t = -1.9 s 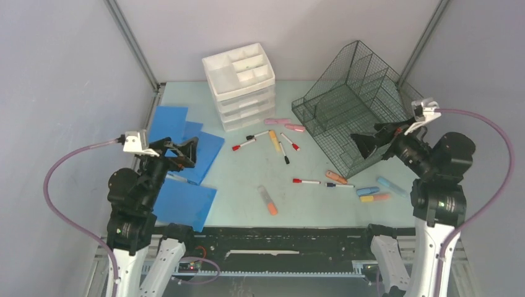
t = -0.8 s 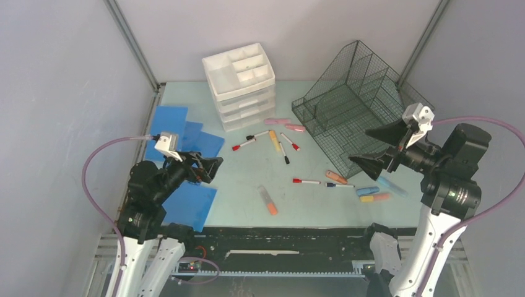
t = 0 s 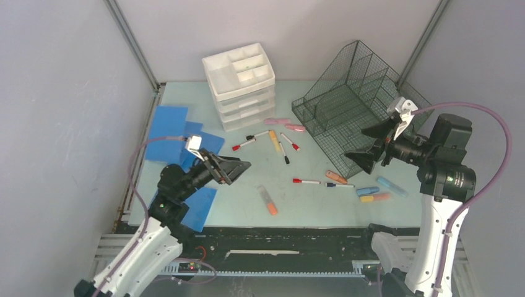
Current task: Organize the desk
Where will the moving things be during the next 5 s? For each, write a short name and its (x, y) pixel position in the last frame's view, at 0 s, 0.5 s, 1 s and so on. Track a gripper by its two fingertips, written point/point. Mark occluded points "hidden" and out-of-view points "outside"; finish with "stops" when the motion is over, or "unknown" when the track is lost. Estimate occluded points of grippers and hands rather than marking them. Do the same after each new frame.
blue plastic folder: (173, 137) (173, 137) (173, 137) (173, 137) (175, 136) (183, 127) (201, 133) (234, 140) (260, 141) (284, 141) (284, 144)
robot's left gripper: (241, 159)/(250, 163) (265, 162)/(277, 163) (186, 137)/(209, 129) (172, 137)/(187, 137) (170, 140)/(179, 141) (169, 136)/(169, 136) (181, 132)/(181, 132) (221, 147)/(221, 147) (249, 149)/(249, 149) (263, 148)/(263, 148) (267, 148)/(273, 149)
robot's right gripper: (346, 150)/(361, 130) (344, 147)/(358, 130) (335, 155)/(346, 136) (324, 159)/(333, 139) (321, 160)/(331, 140) (321, 161)/(331, 140) (314, 172)/(317, 151) (292, 176)/(295, 161) (293, 161)/(297, 153) (294, 146)/(303, 142) (303, 141)/(303, 141)

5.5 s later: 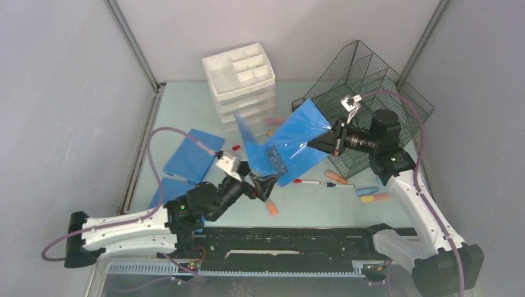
blue plastic folder: (283, 146) (300, 139) (299, 142) (299, 151) (299, 154) (283, 155) (268, 152) (280, 147) (288, 145) (292, 144) (279, 148)
robot's left gripper: (259, 162)/(278, 173) (252, 171)/(263, 189) (259, 174)/(269, 184) (279, 166)/(281, 176) (281, 170)/(281, 172) (267, 170)/(267, 172) (251, 168)/(250, 169) (273, 162)/(273, 163) (277, 158)/(274, 160) (277, 157)/(276, 157) (264, 160)/(263, 160)
robot's right gripper: (309, 142)/(309, 142) (318, 139)/(318, 139) (318, 142)/(318, 142) (311, 149)/(311, 149) (307, 152)/(307, 152) (307, 160)/(307, 154) (310, 166)/(309, 152) (300, 161)/(300, 152) (304, 150)/(304, 150) (304, 151)/(304, 151) (311, 149)/(320, 135)

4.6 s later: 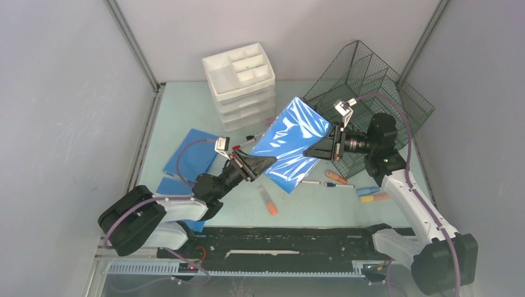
blue plastic folder: (292, 144) (274, 149) (284, 149) (297, 148) (306, 147) (312, 144) (317, 143) (314, 148) stops
robot's left gripper: (276, 157)/(276, 157) (259, 162)/(258, 162) (272, 161)/(272, 160) (284, 157)/(285, 157) (291, 154)/(292, 153) (298, 153)/(298, 152) (302, 151)/(302, 150) (298, 156)/(299, 155) stops
robot's right gripper: (304, 152)/(304, 151) (320, 144)/(333, 130) (332, 135)/(351, 125) stops

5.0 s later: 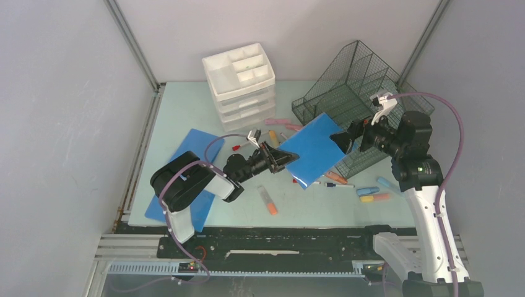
blue plastic folder: (313, 150) (313, 153) (319, 144) (316, 152) (319, 148) (328, 137) (333, 131) (335, 131) (337, 131) (345, 128) (350, 126)
robot's left gripper: (299, 157)/(299, 156) (297, 160)/(297, 159) (304, 150)/(304, 149) (300, 157)/(300, 155) (302, 154)/(302, 153) (311, 142)/(311, 141) (326, 129)/(326, 128) (321, 135)/(326, 127) (316, 134)/(320, 130) (330, 123)/(333, 121) (333, 126)/(338, 119)

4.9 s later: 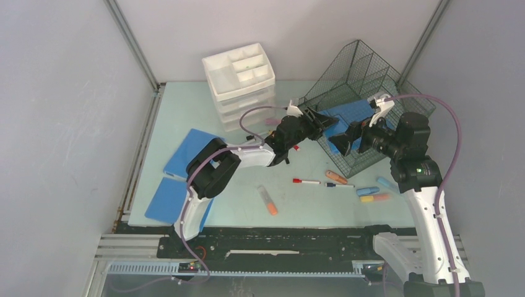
blue plastic folder: (349, 126) (350, 126) (350, 126) (350, 126) (351, 126) (352, 126) (357, 123) (367, 119) (373, 116) stops
robot's left gripper: (333, 125)/(338, 119) (327, 132)/(336, 123) (322, 133)/(332, 126) (318, 137)/(328, 130) (310, 132)/(321, 128) (252, 138)/(269, 136) (214, 161)/(230, 157) (212, 167)/(229, 162) (213, 170)/(230, 165) (206, 166)/(225, 159) (199, 159)/(219, 158)
robot's right gripper: (330, 137)/(348, 126) (330, 137)/(348, 126) (330, 137)/(348, 126) (329, 137)/(348, 127) (326, 140)/(343, 128) (314, 149)/(314, 149) (306, 147)/(306, 147) (325, 144)/(340, 132) (308, 155)/(319, 141) (303, 164)/(310, 150) (303, 166)/(310, 151)

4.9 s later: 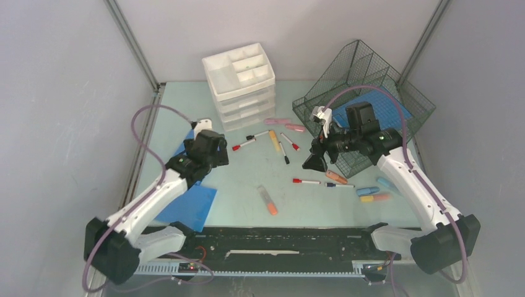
robot's left gripper: (201, 158)/(222, 155) (199, 163)/(212, 167) (199, 163)/(209, 168) (199, 163)/(208, 168) (200, 161)/(208, 165) (200, 160)/(208, 165) (200, 166)/(208, 171) (200, 165)/(206, 170) (202, 163)/(210, 169) (207, 160)/(215, 165) (210, 159)/(213, 161)

